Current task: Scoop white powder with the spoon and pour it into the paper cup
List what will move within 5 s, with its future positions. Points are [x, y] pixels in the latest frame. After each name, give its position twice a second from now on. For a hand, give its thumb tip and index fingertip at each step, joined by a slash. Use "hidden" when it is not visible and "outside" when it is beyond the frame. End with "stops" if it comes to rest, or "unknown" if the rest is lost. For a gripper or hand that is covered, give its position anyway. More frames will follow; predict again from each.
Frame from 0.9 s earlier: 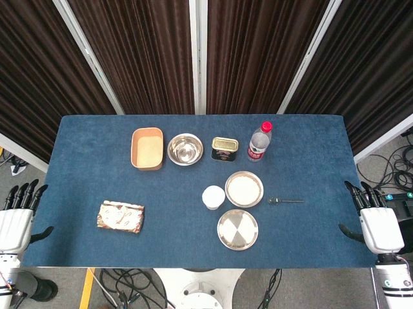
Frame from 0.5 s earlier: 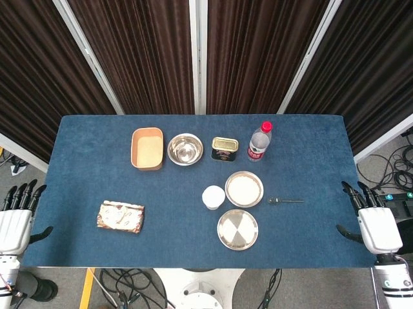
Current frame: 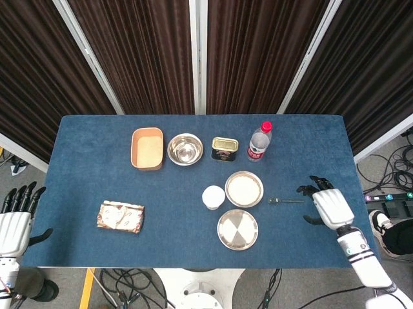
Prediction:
clear plastic spoon: [286, 201] [286, 201] [286, 201] [286, 201] [287, 200] [289, 196] [270, 187] [257, 187] [249, 186] [256, 185] [262, 183]
right robot hand: [303, 216]/[297, 191] [290, 207]/[285, 192] [290, 206]/[286, 195] [289, 204]/[286, 197] [290, 203]/[287, 197] [293, 199]/[290, 194] [276, 185]/[271, 180] [260, 187]/[255, 180] [251, 187]/[245, 180] [259, 187]/[253, 180] [268, 187]/[261, 178]

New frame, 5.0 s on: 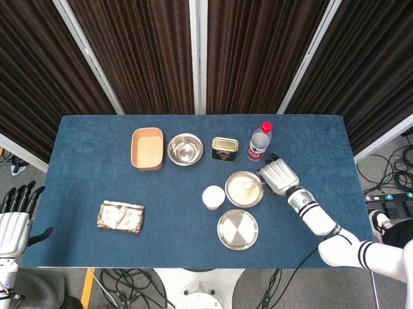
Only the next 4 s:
clear plastic spoon: [262, 183] [245, 183] [225, 189] [219, 187] [217, 187] [219, 185] [224, 185] [230, 203] [238, 224]
right robot hand: [268, 187]/[261, 178] [252, 186]/[245, 178] [230, 189]/[222, 183] [226, 185]/[218, 180] [226, 185]/[218, 178] [227, 180]/[222, 174] [233, 181]/[225, 177] [235, 201]/[228, 196] [240, 225]/[233, 217]

